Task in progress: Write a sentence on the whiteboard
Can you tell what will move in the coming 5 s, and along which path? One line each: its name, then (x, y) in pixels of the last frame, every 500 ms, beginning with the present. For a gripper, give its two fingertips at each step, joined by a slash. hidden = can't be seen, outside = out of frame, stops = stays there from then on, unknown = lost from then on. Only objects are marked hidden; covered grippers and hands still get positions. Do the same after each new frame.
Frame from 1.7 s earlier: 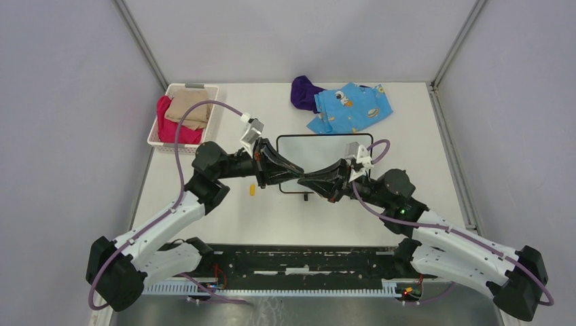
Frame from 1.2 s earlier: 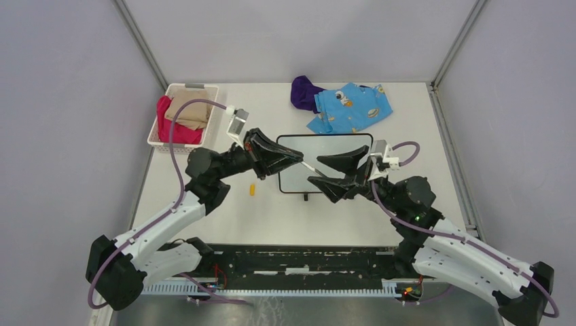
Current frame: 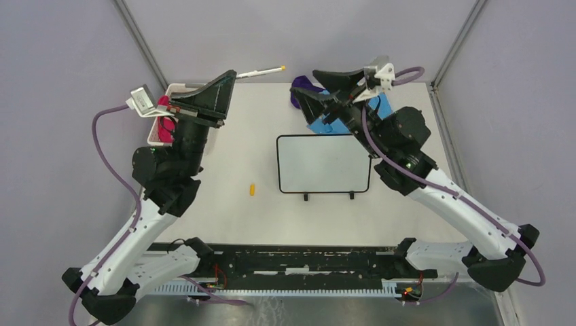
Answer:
white marker with yellow end: (260, 72) (257, 70) (262, 73) (282, 80) (297, 82) (301, 86) (304, 91) (305, 95) stops
robot's left gripper: (233, 69)/(233, 69) (236, 63)/(236, 63) (232, 71)/(232, 71) (256, 73)/(256, 73) (269, 74)/(269, 74) (269, 77)/(269, 77) (279, 83)/(279, 83) stops
robot's right gripper: (295, 85)/(315, 70) (329, 66)/(356, 63) (329, 123)/(349, 112) (321, 132)/(325, 116) (318, 110)/(320, 93) (307, 101)/(309, 86) (299, 93)/(301, 85) (296, 97)/(298, 91) (300, 94)/(301, 91) stops

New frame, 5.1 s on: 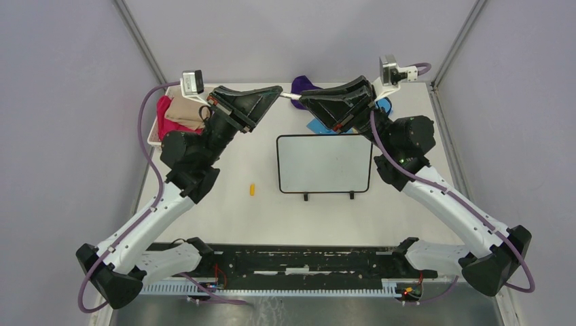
white marker with yellow end: (304, 98) (307, 100) (309, 100) (311, 100) (312, 100) (313, 101) (314, 101) (314, 102) (316, 105) (338, 112) (331, 158)
robot's left gripper: (279, 86)/(279, 86) (282, 86)/(282, 86) (285, 85)/(285, 85) (288, 85)/(288, 85) (289, 85)/(289, 85) (290, 85)/(290, 85) (291, 87)/(291, 87) (291, 87)/(291, 87) (290, 90)/(292, 89) (240, 111)/(259, 116) (248, 142)/(269, 150)
robot's right gripper: (301, 97)/(302, 93) (305, 103)/(306, 92) (310, 100)/(310, 94) (308, 101)/(309, 95) (307, 100)/(308, 95) (308, 97)/(308, 95) (309, 99)/(309, 97) (310, 99)/(310, 97) (314, 101)/(315, 99) (345, 110)/(347, 108) (327, 148)/(330, 147)

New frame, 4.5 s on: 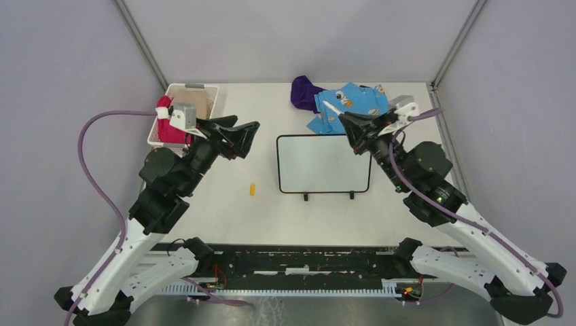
white marker with yellow end: (340, 113) (330, 162) (335, 167) (337, 170) (335, 169) (330, 170) (325, 171) (321, 172) (319, 173) (317, 175) (315, 176)
robot's left gripper: (239, 115)/(259, 120) (248, 143)/(269, 150) (261, 148)/(283, 155) (247, 151)/(272, 154) (243, 136)/(267, 138) (264, 151)/(280, 158) (271, 160)/(283, 164) (277, 166)/(285, 170) (283, 170)/(287, 173) (286, 175)/(289, 177) (286, 177)/(288, 178)
robot's right gripper: (341, 114)/(344, 112) (328, 150)/(331, 148) (334, 168)/(337, 167) (335, 168)/(337, 167) (337, 168)/(340, 166) (333, 169)/(335, 167) (327, 171)/(330, 169) (322, 173)/(324, 171) (322, 173)/(324, 171) (318, 175)/(320, 173) (317, 176)/(319, 175)

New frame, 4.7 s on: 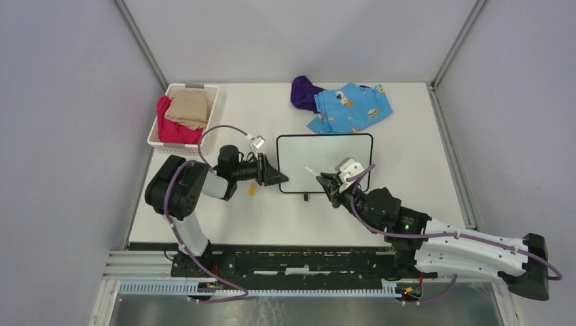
white marker with yellow end: (316, 176) (315, 176) (314, 176) (315, 176) (316, 175) (314, 172) (310, 171) (307, 168) (304, 161) (304, 157) (302, 155)
robot's right gripper: (318, 176)/(320, 174) (316, 177)/(318, 175) (316, 177)/(318, 175) (316, 177)/(318, 175) (317, 174)/(319, 173) (314, 171)/(316, 170) (312, 167)/(314, 166) (306, 160)/(309, 159) (308, 156)/(310, 155) (308, 153)/(310, 151) (306, 151)/(308, 150)

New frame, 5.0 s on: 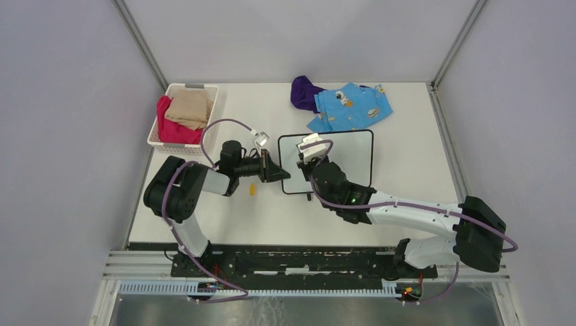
white marker with yellow end: (301, 155) (301, 155) (305, 154) (308, 155) (308, 155) (312, 156) stops

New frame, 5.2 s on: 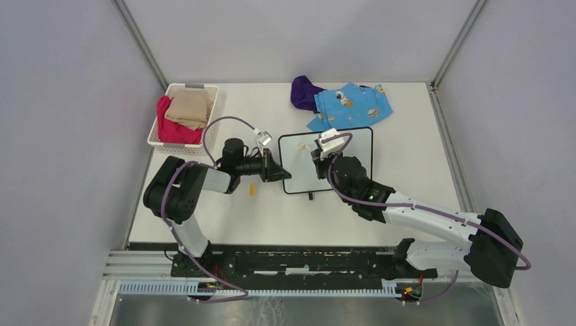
white marker with yellow end: (315, 153) (318, 153) (319, 157) (319, 155) (319, 151) (322, 151) (324, 155) stops
robot's right gripper: (314, 151)/(316, 150) (317, 151)/(319, 150) (319, 155)/(321, 154) (318, 153)/(320, 152) (318, 149)/(321, 148) (322, 148)/(324, 147) (324, 153)/(326, 152) stops

